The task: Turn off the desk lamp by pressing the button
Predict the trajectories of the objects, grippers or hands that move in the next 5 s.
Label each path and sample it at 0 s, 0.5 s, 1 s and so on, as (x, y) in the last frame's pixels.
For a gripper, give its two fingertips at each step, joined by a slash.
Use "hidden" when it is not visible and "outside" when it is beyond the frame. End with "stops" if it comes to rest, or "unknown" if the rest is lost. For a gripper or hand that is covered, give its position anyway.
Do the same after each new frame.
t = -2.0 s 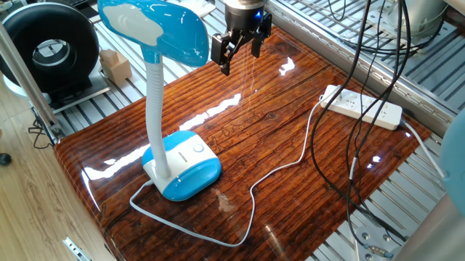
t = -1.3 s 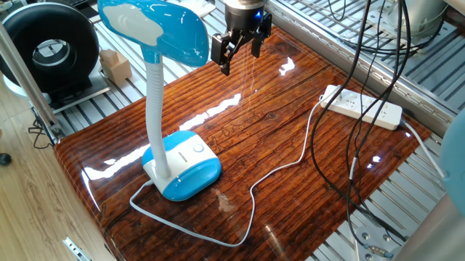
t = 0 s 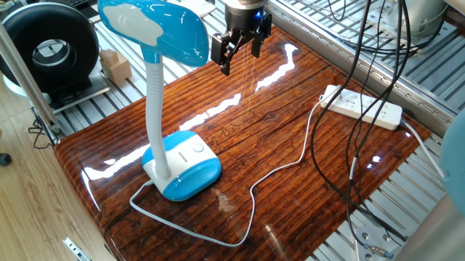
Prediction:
gripper: (226, 73)/(253, 57) (226, 73)/(253, 57) (226, 73)/(253, 57) (226, 73)/(253, 57) (226, 73)/(253, 57) (237, 68)/(237, 68) (228, 63)/(228, 63) (223, 66)/(223, 66) (218, 79)/(219, 78) (214, 83)/(214, 83) (210, 88)/(211, 87)

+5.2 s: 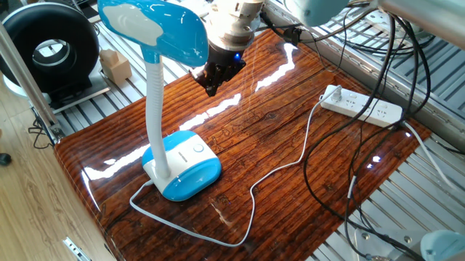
gripper: (209, 93)/(210, 93) (209, 100)/(210, 99) (202, 111)/(203, 111) (199, 121)/(200, 120) (197, 125)/(198, 125) (194, 128)/(194, 127) (194, 130)/(194, 130) (194, 136)/(195, 136) (193, 137)/(194, 137) (193, 138)/(194, 137) (196, 140)/(197, 139)

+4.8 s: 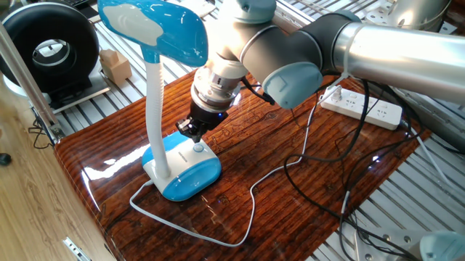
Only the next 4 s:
gripper: (194, 139)/(195, 139) (198, 140)/(199, 140) (197, 142)/(198, 142) (197, 143)/(197, 143) (198, 145)/(199, 144) (198, 147)/(199, 147) (200, 148)/(201, 147) (207, 141)/(207, 140) (216, 132)/(216, 132)

